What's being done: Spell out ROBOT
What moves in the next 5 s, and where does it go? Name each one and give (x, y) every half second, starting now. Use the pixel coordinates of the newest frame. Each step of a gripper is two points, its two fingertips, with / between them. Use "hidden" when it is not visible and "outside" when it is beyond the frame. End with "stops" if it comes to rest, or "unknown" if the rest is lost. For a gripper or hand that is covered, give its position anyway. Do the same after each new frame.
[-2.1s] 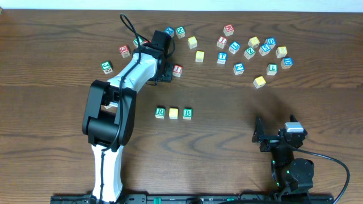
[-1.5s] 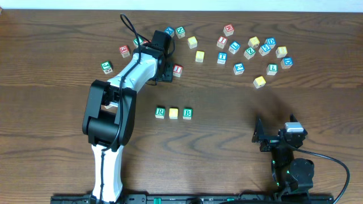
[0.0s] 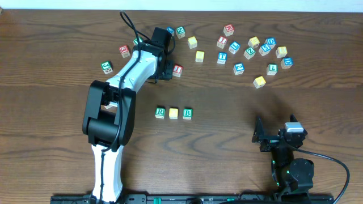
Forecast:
robot's left gripper: (156, 73)/(165, 74) (158, 74)/(163, 74) (157, 73)/(163, 74) (156, 53)/(162, 53) (179, 57)/(186, 59) (192, 80)/(199, 82) (197, 97)/(204, 98) (200, 102)/(206, 104) (200, 104)/(206, 106) (198, 109)/(204, 110) (198, 110)/(205, 111)

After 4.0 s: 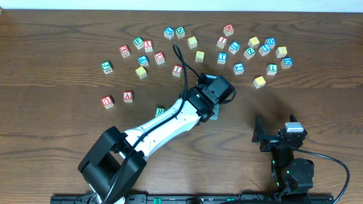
robot's left gripper: (200, 104)/(206, 106) (198, 109)/(204, 110) (198, 110)/(205, 111) (199, 111)/(205, 112) (199, 114)/(205, 115) (199, 114)/(204, 115) (197, 114)/(203, 115) (195, 114)/(204, 115) (194, 113)/(206, 115) (197, 109)/(209, 111) (194, 104)/(206, 107)

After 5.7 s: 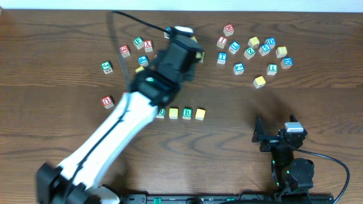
robot's left gripper: (168, 52)/(185, 55) (101, 43)/(120, 41) (92, 44)/(111, 41) (92, 48)/(111, 45) (92, 50)/(112, 47) (93, 50)/(112, 47) (93, 51)/(116, 48) (92, 51)/(116, 48) (92, 52)/(116, 49) stops
robot's right gripper: (259, 116)/(289, 115) (259, 116)/(289, 115) (259, 116)/(290, 114) (265, 109)/(297, 107) (261, 69)/(295, 65) (253, 61)/(285, 56) (254, 64)/(286, 61) (257, 65)/(289, 64) (259, 61)/(288, 60) (259, 55)/(289, 54) (255, 54)/(286, 53)

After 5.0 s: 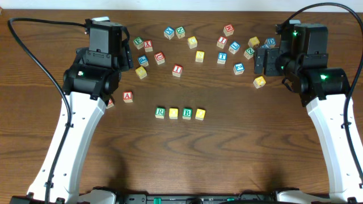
robot's right gripper: (255, 54)/(286, 53) (254, 44)/(285, 45) (225, 37)/(254, 38) (217, 38)/(244, 42) (209, 49)/(235, 52) (209, 45)/(235, 50) (213, 55)/(237, 59) (212, 59)/(234, 63) (213, 53)/(235, 57) (210, 56)/(231, 60) (211, 53)/(231, 57)

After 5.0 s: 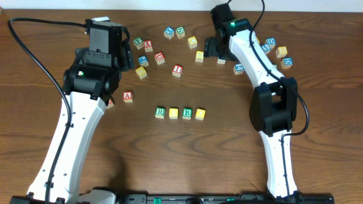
robot's right gripper: (211, 53)/(231, 57) (216, 52)/(235, 55) (217, 52)/(233, 55) (217, 54)/(233, 57) (216, 54)/(232, 57) (217, 58)/(231, 60) (216, 60)/(230, 63) (217, 59)/(229, 61) (218, 58)/(228, 60) stops

